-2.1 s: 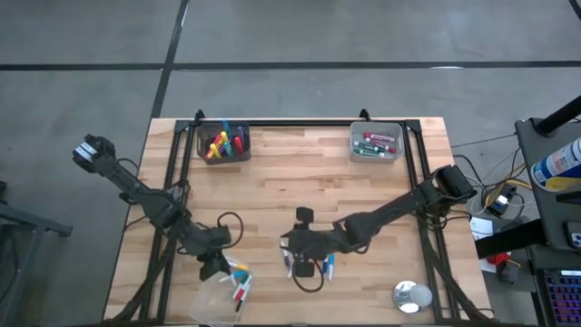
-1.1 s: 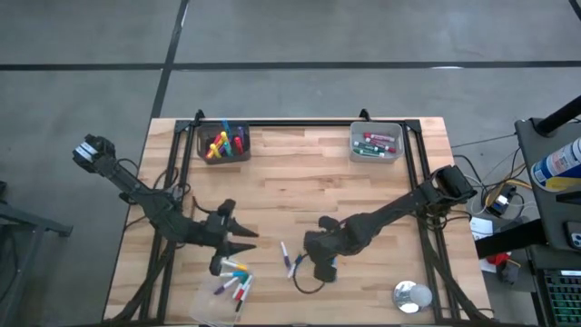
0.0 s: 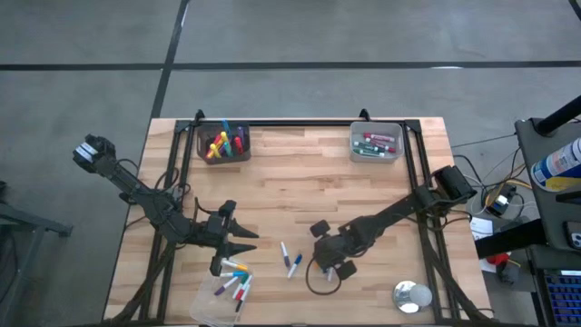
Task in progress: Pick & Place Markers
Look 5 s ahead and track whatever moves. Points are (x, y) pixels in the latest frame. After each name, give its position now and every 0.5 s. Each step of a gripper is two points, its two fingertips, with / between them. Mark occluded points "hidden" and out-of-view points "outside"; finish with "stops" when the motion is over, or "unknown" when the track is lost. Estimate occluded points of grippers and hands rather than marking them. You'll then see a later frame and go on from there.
orange-capped marker: hidden (311, 253) (286, 246) (269, 241) (260, 240) (251, 241) hidden hidden hidden hidden hidden
blue-capped marker: (329, 261) hidden (329, 261) (329, 261) (329, 261) (329, 261) (329, 261) (329, 261) (328, 261) (328, 261) (316, 263)
robot's left gripper: (259, 237)/(257, 247) (259, 237)/(257, 247) (259, 237)/(257, 247) (259, 236)/(258, 246) (261, 233)/(261, 241) (262, 236)/(262, 239) (241, 275)/(239, 278) (229, 271)/(230, 274) (231, 279)/(231, 286) (243, 292)/(237, 300) (244, 291)/(238, 299)
robot's right gripper: (322, 258)/(319, 253) (316, 250)/(315, 248) (287, 250)/(287, 248) (268, 244)/(268, 242) (265, 239)/(265, 237) (266, 240)/(265, 238) (294, 255)/(291, 244) (297, 255)/(294, 245) (316, 257)/(313, 247) (332, 255)/(328, 248) (330, 257)/(328, 251)

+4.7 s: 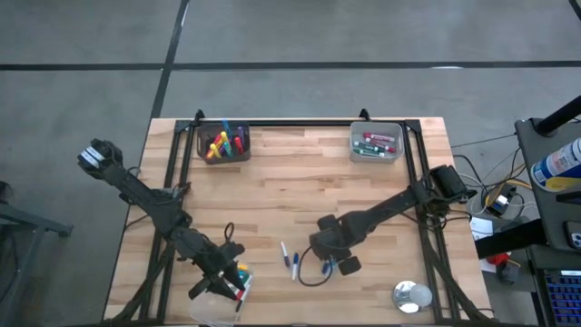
light-blue-capped marker: (330, 267) (330, 267) (330, 268) (330, 268) hidden hidden hidden hidden hidden (262, 240) (261, 239)
blue-capped marker: (328, 261) (310, 264) (293, 268) (278, 271) (275, 270) (273, 270) stops
robot's left gripper: (243, 292)/(237, 300) (245, 291)/(238, 299) (257, 271)/(253, 280) (261, 260)/(258, 270) (260, 260)/(258, 270) (260, 259)/(258, 269) (260, 259)/(258, 269) (263, 249)/(262, 259) (264, 235)/(265, 245) (264, 234)/(265, 244) (266, 235)/(266, 238)
robot's right gripper: (333, 255)/(330, 248) (328, 257)/(326, 252) (316, 259)/(316, 259) (299, 263)/(299, 263) (303, 272)/(299, 263) (332, 275)/(327, 267) (332, 266)/(330, 261) (313, 260)/(313, 259) (281, 246)/(281, 244) (272, 239)/(272, 237) (272, 239)/(272, 237)

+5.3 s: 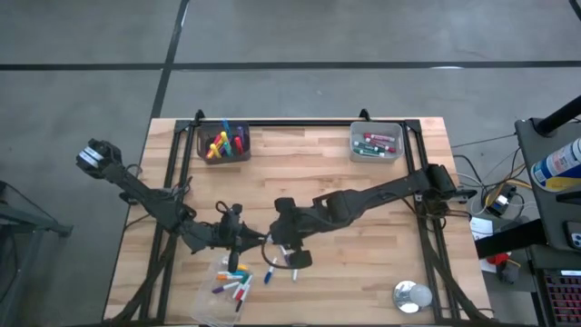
light-blue-capped marker: (260, 240) (231, 292) (226, 281) (227, 276) stops
blue-capped marker: (295, 267) (295, 267) (295, 267) (295, 267) (296, 266) (295, 266) (295, 265) (294, 264) (279, 251) (267, 239) (267, 239)
robot's left gripper: (265, 240)/(265, 242) (229, 283)/(228, 285) (221, 274)/(221, 277) (233, 270)/(233, 278) (252, 263)/(248, 273) (252, 263)/(248, 273) (253, 261)/(248, 272) (253, 261)/(248, 272) (258, 242)/(257, 253) (262, 239)/(262, 249) (263, 239)/(263, 243)
robot's right gripper: (274, 243)/(273, 238) (287, 253)/(283, 241) (291, 252)/(288, 240) (299, 259)/(293, 248) (296, 265)/(290, 257) (299, 267)/(293, 261) (302, 266)/(297, 261) (302, 264)/(301, 263) (285, 252)/(285, 251) (274, 239)/(274, 237) (275, 239)/(274, 237)

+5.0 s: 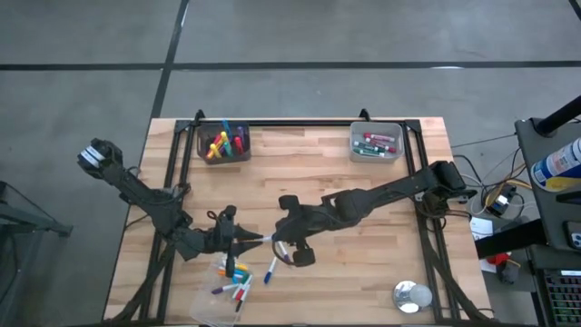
blue-capped marker: (267, 239) (260, 255) (244, 271) (223, 278) (218, 286) stops
purple-capped marker: (284, 253) (284, 253) (284, 253) (284, 253) (284, 253) (284, 253) (285, 253) (286, 253) (287, 251) (283, 238) (280, 234)
robot's left gripper: (263, 239)/(263, 243) (262, 246)/(262, 249) (231, 275)/(231, 277) (221, 274)/(222, 280) (239, 271)/(237, 279) (258, 234)/(258, 245) (259, 233)/(259, 245) (259, 234)/(259, 245) (259, 234)/(259, 245) (260, 234)/(260, 245) (265, 230)/(265, 241)
robot's right gripper: (275, 239)/(274, 237) (275, 240)/(274, 239) (285, 244)/(283, 238) (283, 245)/(282, 237) (281, 239)/(283, 232) (282, 242)/(287, 235) (281, 253)/(284, 246) (285, 254)/(287, 250) (290, 251)/(290, 248) (286, 234)/(286, 232) (276, 236)/(276, 233)

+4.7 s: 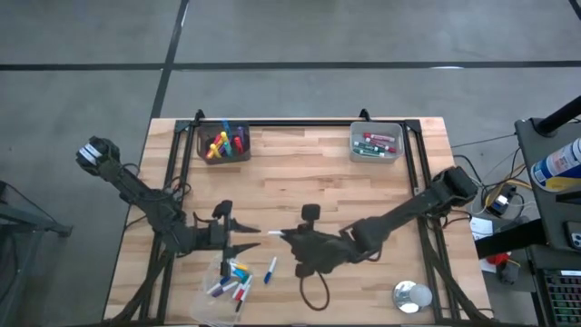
blue-capped marker: (271, 270) (271, 270) (271, 270) (271, 270) (271, 270) (271, 270) (271, 270) (271, 270) (271, 270) (271, 268) (277, 257)
purple-capped marker: (281, 233) (278, 235) (275, 236) (269, 243) (222, 288) (221, 282) hidden hidden hidden hidden (224, 277)
robot's left gripper: (261, 231)/(261, 242) (266, 230)/(266, 241) (267, 235)/(267, 239) (261, 241)/(261, 243) (222, 279)/(222, 281) (222, 276)/(223, 279) (226, 274)/(226, 279) (235, 282)/(232, 288) (237, 286)/(232, 291) (237, 286)/(233, 291) (247, 271)/(244, 278)
robot's right gripper: (282, 233)/(282, 231) (275, 235)/(276, 233) (275, 235)/(276, 233) (279, 244)/(279, 235) (281, 243)/(281, 231) (280, 245)/(280, 233) (280, 270)/(274, 259) (277, 269)/(270, 259) (278, 270)/(271, 262) (279, 264)/(278, 263) (287, 255)/(287, 255)

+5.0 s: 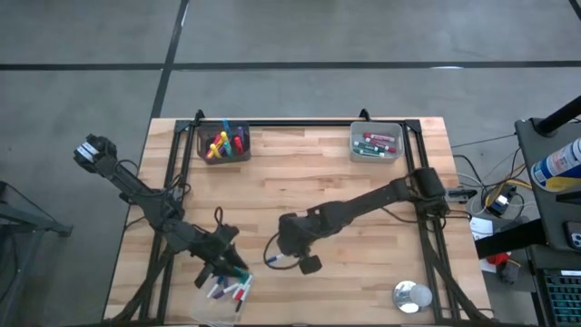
blue-capped marker: (277, 257) (270, 243) (265, 236) (266, 245) hidden hidden hidden (270, 247) (271, 245) stops
robot's left gripper: (247, 271)/(244, 278) (257, 238)/(257, 245) (258, 233)/(259, 239) (259, 236)/(260, 243) (259, 237)/(259, 244) (259, 239)/(259, 246) (259, 242)/(259, 248) (259, 243)/(259, 249) (257, 251)/(256, 258) (258, 243)/(258, 249) (259, 239)/(259, 246)
robot's right gripper: (287, 255)/(287, 255) (279, 242)/(278, 241) (273, 234)/(272, 233) (273, 235)/(273, 235) (275, 256)/(270, 246) (270, 253)/(263, 243) (271, 252)/(265, 245) (283, 250)/(282, 249) (280, 261)/(280, 260) (272, 244)/(272, 243) (271, 243)/(271, 241)

